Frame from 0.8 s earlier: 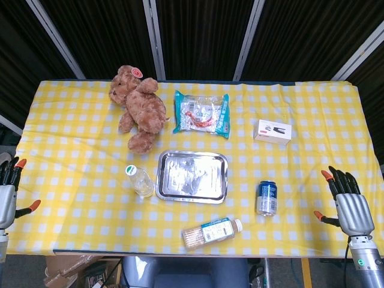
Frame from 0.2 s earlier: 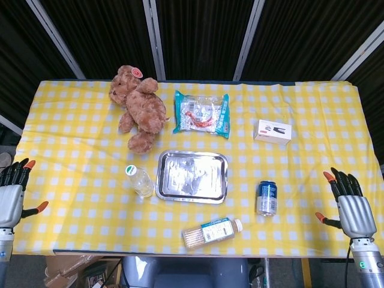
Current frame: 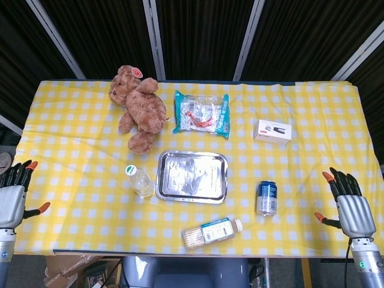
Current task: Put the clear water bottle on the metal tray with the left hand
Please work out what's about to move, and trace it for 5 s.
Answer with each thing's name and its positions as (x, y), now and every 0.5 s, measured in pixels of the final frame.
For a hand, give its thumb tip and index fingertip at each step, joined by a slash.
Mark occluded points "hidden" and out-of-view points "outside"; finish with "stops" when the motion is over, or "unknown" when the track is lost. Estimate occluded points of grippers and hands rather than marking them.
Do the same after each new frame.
clear water bottle: (140, 181) (140, 181) (140, 181) (141, 181) (138, 176) (139, 172) (129, 168) (134, 170) (181, 179) (140, 171) (106, 167)
left robot hand: (50, 202)/(37, 161) (95, 200)/(86, 161) (139, 196)/(136, 160) (149, 192)/(150, 173) (149, 187)/(148, 170) (156, 185)/(156, 163) (144, 179)/(143, 160) (146, 181)/(146, 163) (191, 192)/(194, 173) (153, 183)/(153, 164) (120, 178)/(118, 160)

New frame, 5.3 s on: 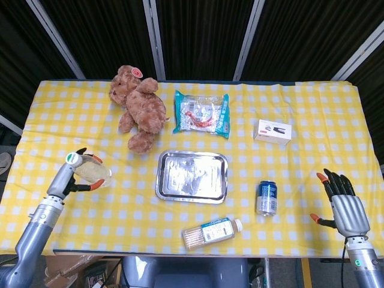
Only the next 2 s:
clear water bottle: (89, 169) (157, 172) (184, 172) (189, 171) (190, 172)
left robot hand: (104, 179)/(102, 163) (167, 185)/(165, 164) (192, 183)/(191, 165) (196, 185)/(194, 158) (196, 190)/(191, 150)

